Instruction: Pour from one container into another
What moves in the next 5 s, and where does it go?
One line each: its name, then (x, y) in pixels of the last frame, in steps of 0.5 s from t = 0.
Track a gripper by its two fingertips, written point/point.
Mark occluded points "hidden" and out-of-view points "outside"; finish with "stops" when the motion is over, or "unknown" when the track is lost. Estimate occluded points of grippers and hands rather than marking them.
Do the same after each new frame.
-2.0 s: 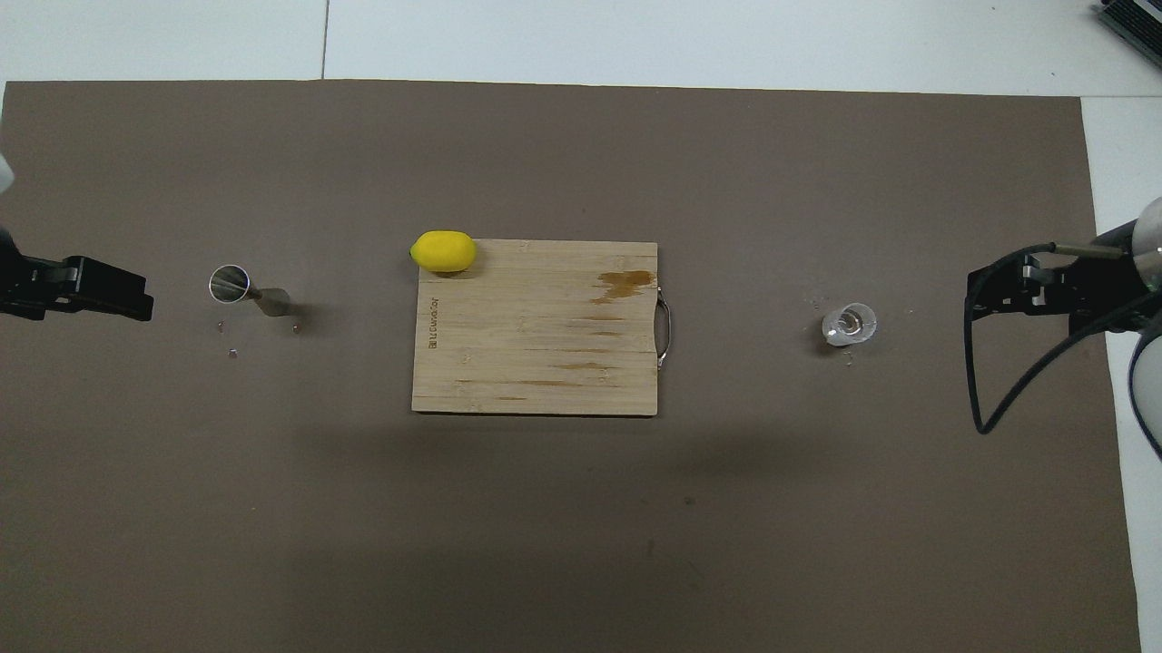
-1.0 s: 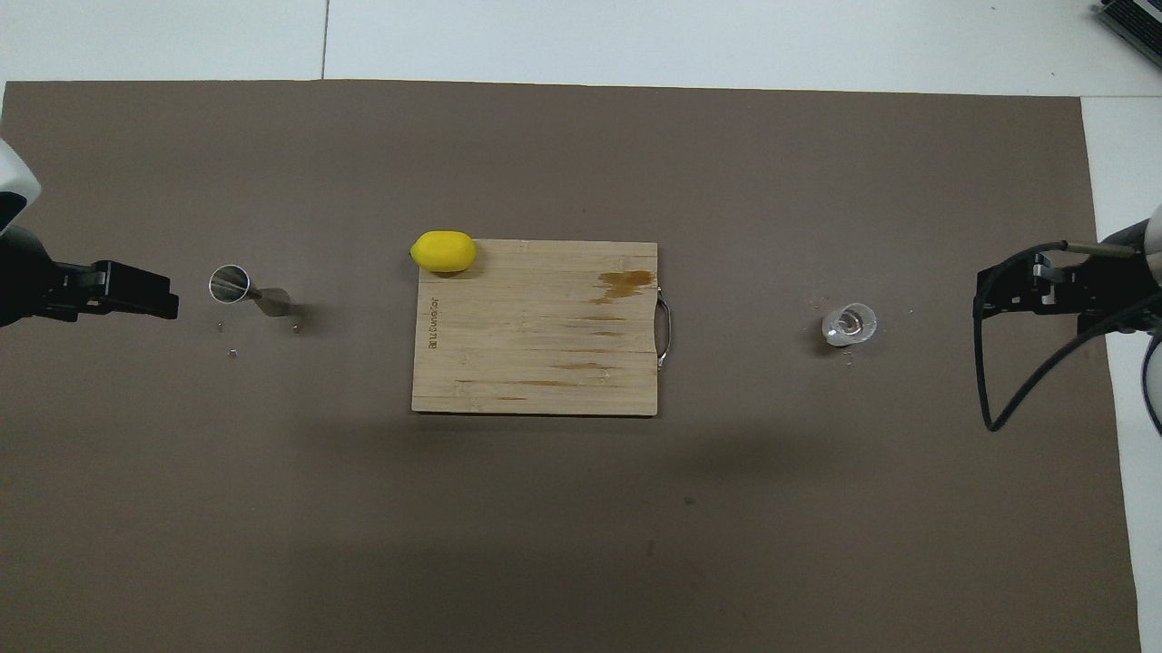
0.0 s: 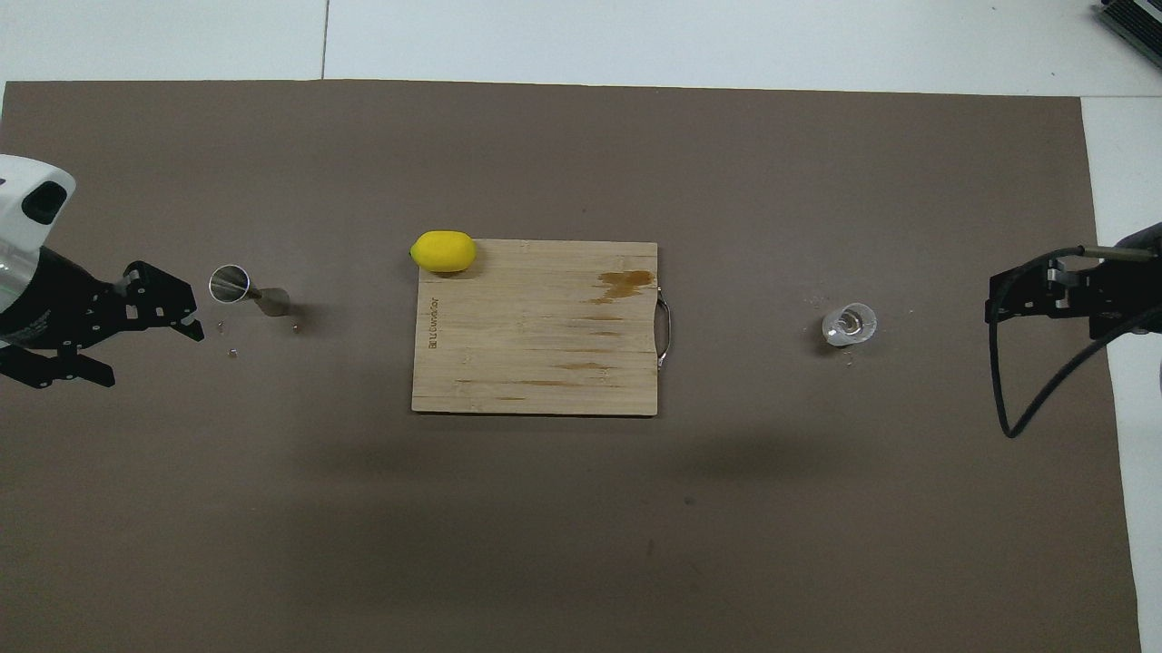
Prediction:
robot's left gripper: (192, 326)/(113, 375) (184, 292)/(144, 367) (159, 261)/(161, 339) (168, 282)/(187, 350) (180, 280)/(201, 345) (193, 284)/(210, 351) (207, 285)/(219, 354) (201, 254)/(217, 322) (213, 253)/(228, 316) (223, 247)/(239, 307) (224, 249)/(240, 304)
robot's right gripper: (1092, 326)/(993, 313) (1084, 325)/(985, 314) (1091, 317)/(991, 297) (1072, 296)/(982, 253) (1013, 274)/(949, 208) (938, 263)/(904, 191) (920, 271)/(899, 202) (910, 301)/(894, 233) (905, 316)/(892, 249) (906, 331)/(893, 268) (898, 341)/(887, 279)

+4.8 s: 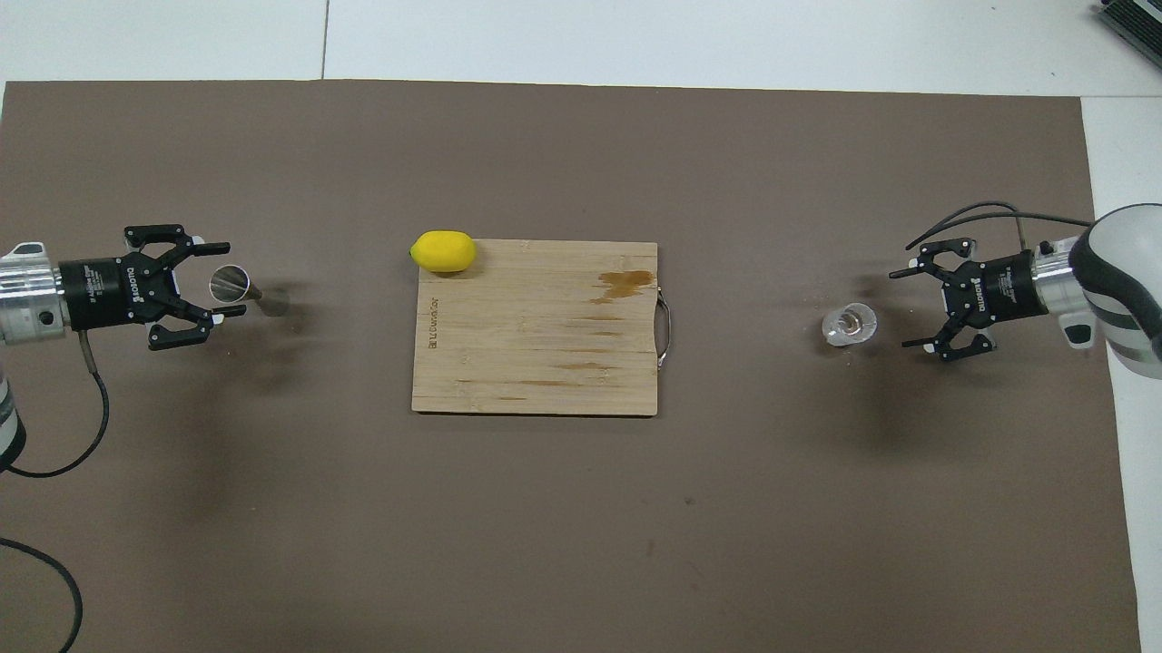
metal jigger: (249, 292) (249, 292) (248, 283) (261, 261) (339, 260) (466, 270) (578, 282) (590, 298) (595, 295) (605, 299) (613, 312)
small clear glass: (848, 326) (848, 326) (848, 326) (848, 326) (848, 326) (848, 326) (848, 326) (848, 326) (848, 325) (836, 306) (804, 286)
robot's left gripper: (225, 248)/(240, 305) (227, 252)/(241, 300) (232, 251)/(241, 286) (262, 225)/(268, 264) (391, 223)/(395, 265) (516, 225)/(528, 264) (574, 254)/(594, 288) (588, 274)/(608, 304) (592, 269)/(613, 298) (599, 273)/(620, 303) (595, 272)/(632, 326)
robot's right gripper: (904, 340)/(892, 278) (889, 341)/(878, 280) (872, 358)/(860, 298) (863, 356)/(851, 296) (852, 360)/(838, 300) (853, 360)/(840, 300) (851, 360)/(838, 301) (846, 351)/(837, 311) (844, 344)/(838, 311) (839, 326)/(833, 292) (798, 306)/(794, 270)

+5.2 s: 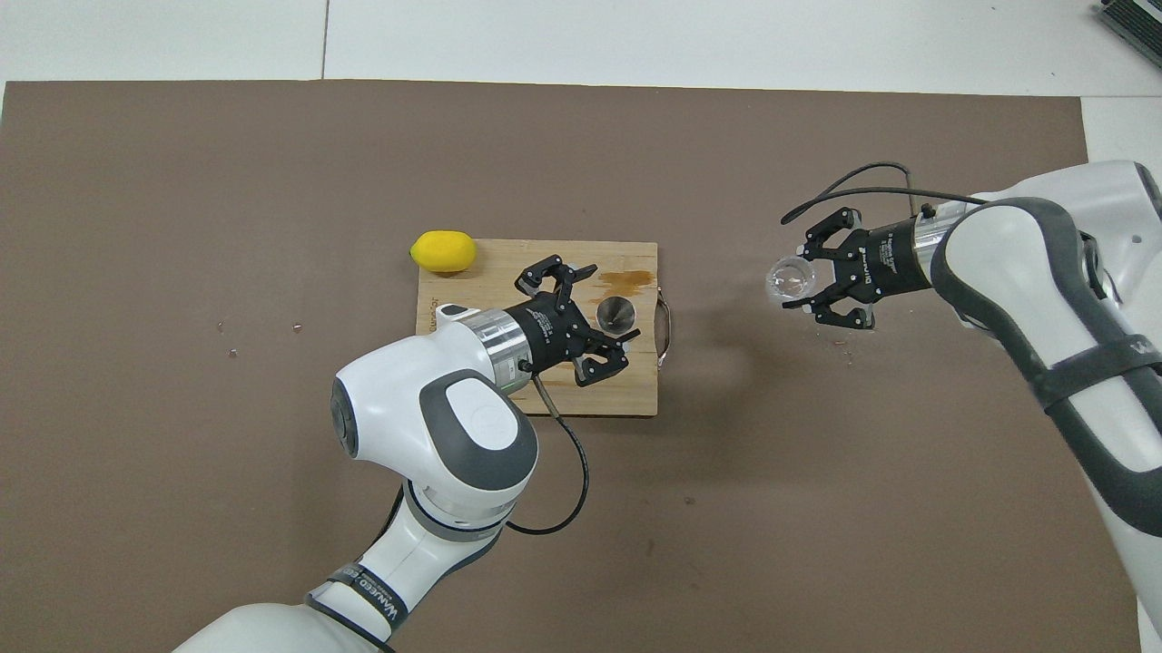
small clear glass: (790, 279) (775, 277) (728, 273) (684, 276) (654, 286) (648, 291) (639, 298) stops
robot's left gripper: (593, 268)/(633, 327) (575, 254)/(609, 323) (386, 229)/(391, 308) (265, 207)/(248, 289) (229, 204)/(182, 277) (202, 259)/(120, 287) (181, 333)/(92, 341) (171, 333)/(81, 337) (156, 330)/(66, 334) (150, 339)/(53, 338) (137, 330)/(36, 327)
robot's right gripper: (788, 303)/(784, 267) (767, 300)/(763, 262) (734, 298)/(730, 259) (692, 295)/(688, 256) (671, 308)/(664, 270) (670, 307)/(660, 270) (669, 308)/(656, 271) stops

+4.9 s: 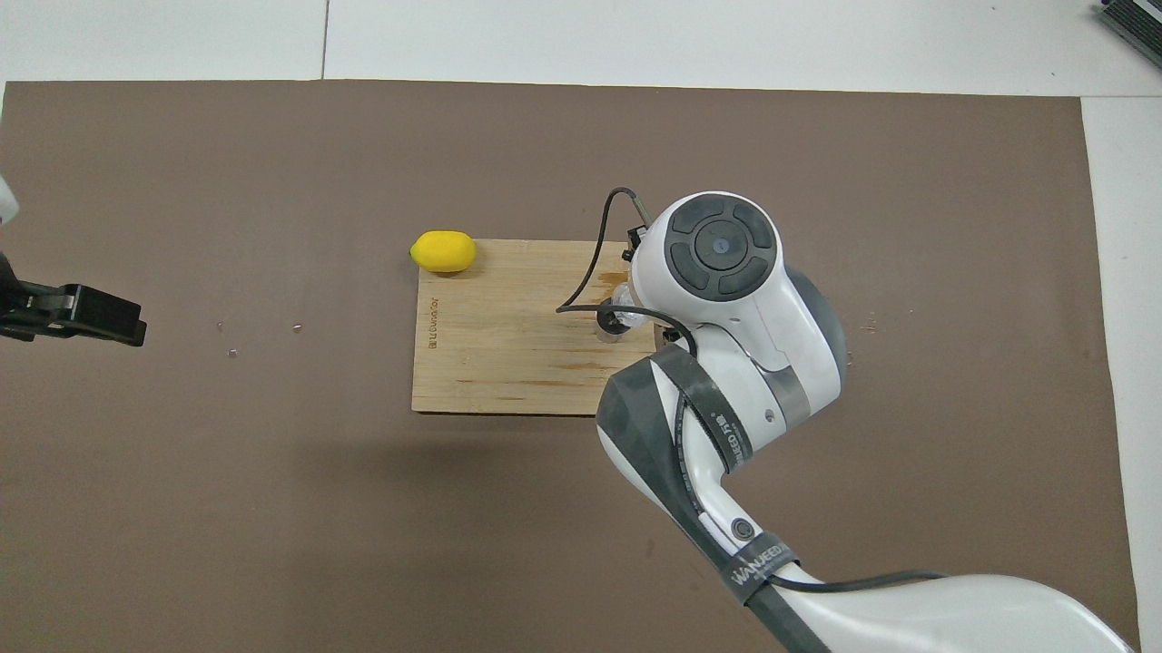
small clear glass: (630, 303) (635, 298) (656, 290) (717, 271) (772, 259) (803, 274) (821, 280) stops
robot's left gripper: (135, 330)/(33, 327) (133, 329)/(32, 327) (134, 329)/(34, 327) (134, 329)/(34, 327) (134, 329)/(34, 327) (134, 329)/(34, 327) (134, 329)/(34, 327) (134, 326)/(34, 325) (133, 300)/(31, 303) stops
robot's right gripper: (664, 311)/(649, 275) (667, 308)/(653, 272) (672, 305)/(662, 268) (709, 284)/(703, 246) (776, 283)/(773, 247) (800, 292)/(796, 259) (819, 299)/(816, 266) (829, 318)/(822, 258) (877, 329)/(853, 267) (873, 346)/(820, 305) (903, 336)/(832, 309)

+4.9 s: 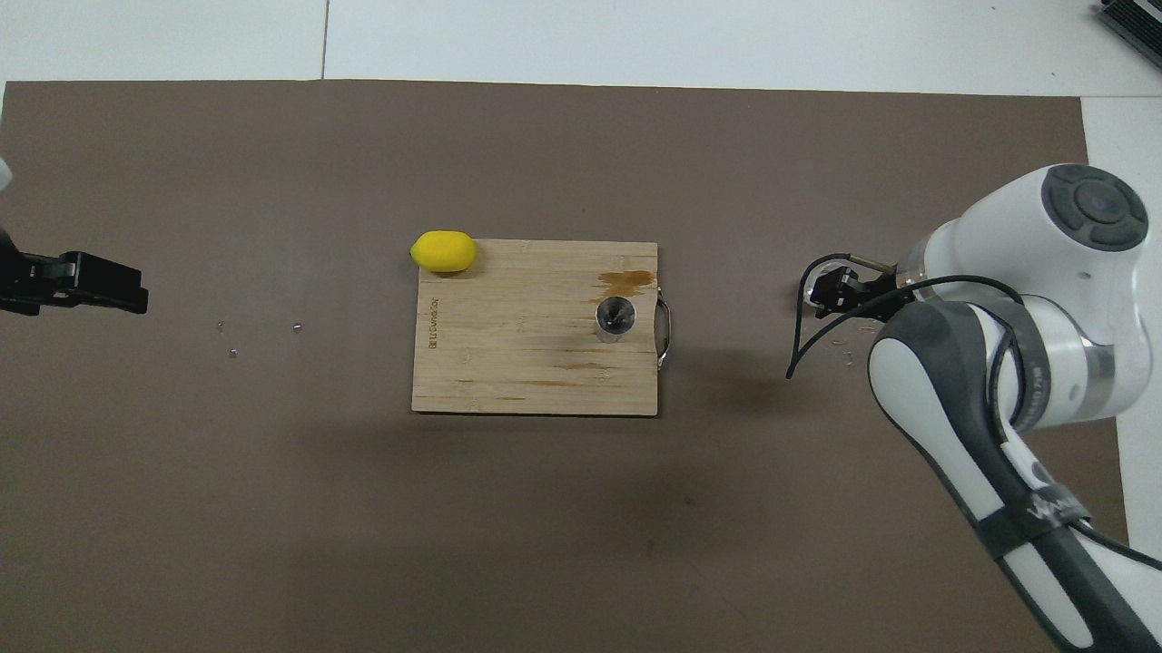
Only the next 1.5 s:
robot's right gripper: (890, 339)/(822, 311) (994, 322)/(910, 295) (1101, 298)/(1001, 273) (1077, 310)/(976, 293)

